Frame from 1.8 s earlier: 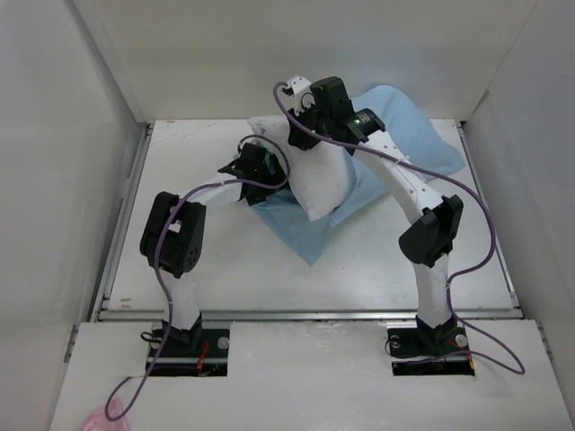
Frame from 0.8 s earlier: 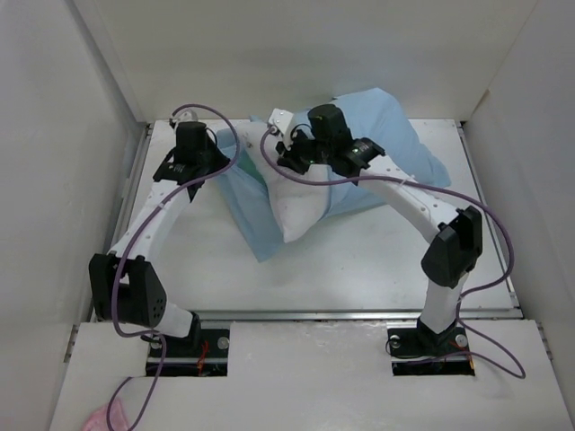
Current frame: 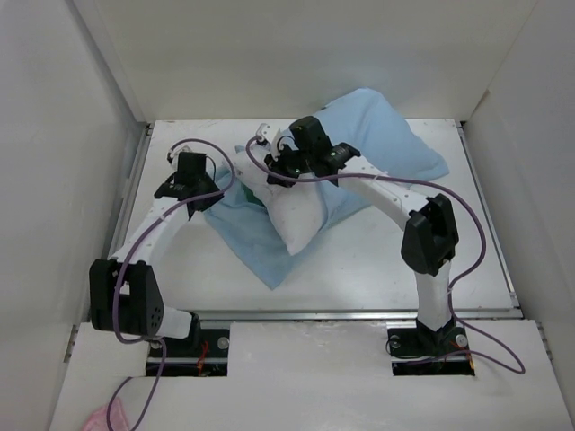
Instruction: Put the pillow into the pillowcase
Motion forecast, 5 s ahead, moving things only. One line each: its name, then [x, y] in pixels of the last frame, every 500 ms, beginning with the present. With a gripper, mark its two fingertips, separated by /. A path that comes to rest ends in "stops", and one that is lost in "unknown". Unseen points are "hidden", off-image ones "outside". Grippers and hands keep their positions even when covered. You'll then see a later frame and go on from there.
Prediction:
white pillow: [332, 165] [341, 161] [347, 156] [353, 153] [348, 155] [330, 159] [327, 157] [329, 156] [329, 157] [332, 152] [336, 145]
blue and green pillowcase: [324, 175] [334, 176] [342, 173] [352, 168] [346, 163] [325, 160] [322, 159] [319, 165] [320, 166] [321, 161] [324, 154]
robot's left gripper: [212, 199]/[218, 195] [232, 203]/[262, 198] [245, 196]/[276, 188] [252, 184]/[278, 175] [240, 158]/[242, 158] [215, 162]/[217, 162] [209, 162]/[210, 161] [205, 182]/[221, 173] [205, 213]/[232, 197] [211, 227]/[237, 210] [225, 204]/[240, 190]
robot's right gripper: [270, 181]/[270, 180] [276, 182]/[277, 181] [279, 156]/[280, 155] [293, 138]/[294, 137] [298, 155]/[299, 154] [262, 186]/[262, 185] [252, 170]/[252, 169] [254, 143]/[270, 136] [271, 201]/[281, 172] [271, 194]/[271, 194] [274, 147]/[274, 147]

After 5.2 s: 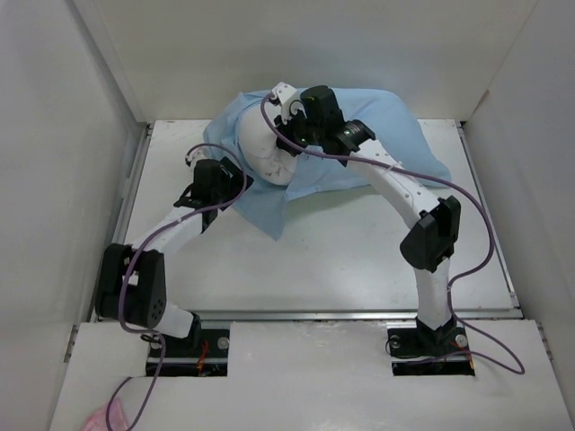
white pillow: [338, 142] [339, 140] [341, 142] [338, 148] [336, 150] [336, 150] [336, 151] [334, 154] [333, 154] [344, 154] [347, 157]
blue and green pillowcase: [325, 151] [326, 147] [334, 148] [329, 153] [324, 158] [322, 161] [322, 162] [321, 161] [321, 161] [333, 162] [333, 167]
robot's left gripper: [236, 193]/[251, 179] [254, 179]/[264, 168] [255, 171]/[256, 171] [243, 171]/[244, 170] [222, 165]/[252, 152] [233, 171]/[242, 168] [223, 166]/[225, 166] [249, 140]/[250, 140] [264, 145]/[265, 145] [278, 124]/[279, 124] [248, 157]/[275, 148]
robot's right gripper: [276, 143]/[276, 143] [278, 139]/[278, 139] [285, 140]/[285, 140] [267, 173]/[267, 173] [267, 174]/[279, 148] [272, 164]/[283, 150] [265, 169]/[265, 169] [261, 170]/[261, 170] [292, 127]/[300, 121] [296, 154]/[307, 148] [299, 153]/[315, 146]

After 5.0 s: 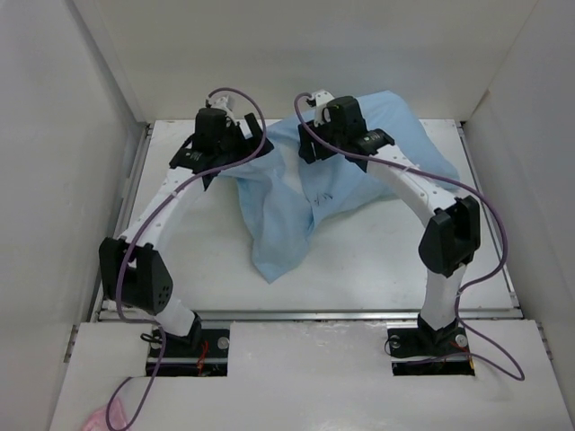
white pillow: [347, 157] [347, 157] [346, 160] [343, 166] stops
blue and green pillowcase: [333, 168] [334, 168] [332, 171] [326, 179] stops
robot's left gripper: [246, 156]/[273, 146] [268, 163]/[272, 163] [266, 144]/[267, 144] [245, 132]/[259, 129] [255, 163]/[278, 159] [264, 162]/[266, 162] [250, 122]/[252, 121] [245, 128]/[246, 128] [235, 161]/[236, 160] [291, 173]/[292, 172] [290, 160]/[297, 159]
robot's right gripper: [299, 154]/[315, 147] [304, 157]/[304, 157] [303, 150]/[303, 150] [296, 163]/[296, 163] [297, 164]/[297, 164] [298, 164]/[298, 164] [300, 160]/[300, 160] [301, 159]/[301, 159] [300, 158]/[300, 158] [299, 158]/[299, 158] [293, 165]/[293, 165]

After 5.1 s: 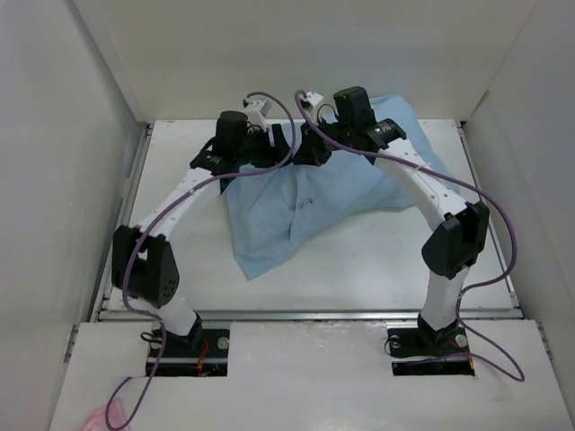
white pillow: [341, 167] [334, 173] [328, 177] [325, 177] [325, 177] [320, 181] [316, 185] [315, 186] [315, 186] [317, 159] [317, 127]
blue and green pillowcase: [325, 177] [319, 182] [313, 185] [311, 185] [311, 185] [308, 187] [306, 190] [306, 190] [306, 190] [312, 161] [317, 126]
robot's left gripper: [279, 155]/[296, 155] [243, 162]/[274, 158] [199, 176]/[228, 158] [182, 171]/[207, 150] [175, 168]/[198, 146] [179, 169]/[201, 149] [179, 167]/[201, 147] [184, 147]/[203, 129] [227, 139]/[228, 138] [215, 79]/[216, 78] [191, 128]/[196, 125]
robot's right gripper: [292, 161]/[292, 161] [287, 161]/[287, 161] [262, 205]/[266, 199] [273, 158]/[289, 134] [263, 208]/[273, 196] [257, 204]/[257, 204] [241, 214]/[249, 203] [304, 122]/[330, 107] [377, 133]/[401, 138] [391, 85]/[391, 85] [396, 119]/[402, 118]

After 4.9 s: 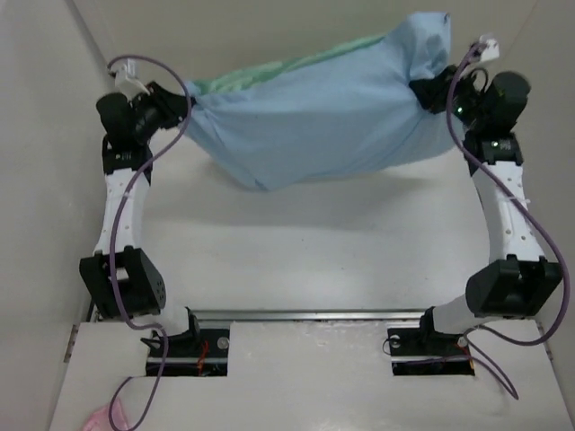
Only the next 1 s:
white pillow: [320, 114] [303, 191] [305, 225]
blue and green pillowcase: [320, 112] [303, 191] [303, 227]
robot's left gripper: [189, 102]/[193, 100] [181, 200]/[186, 194] [143, 165]/[161, 143]
robot's right gripper: [409, 87]/[413, 86] [398, 173]/[422, 172] [435, 140]/[466, 148]

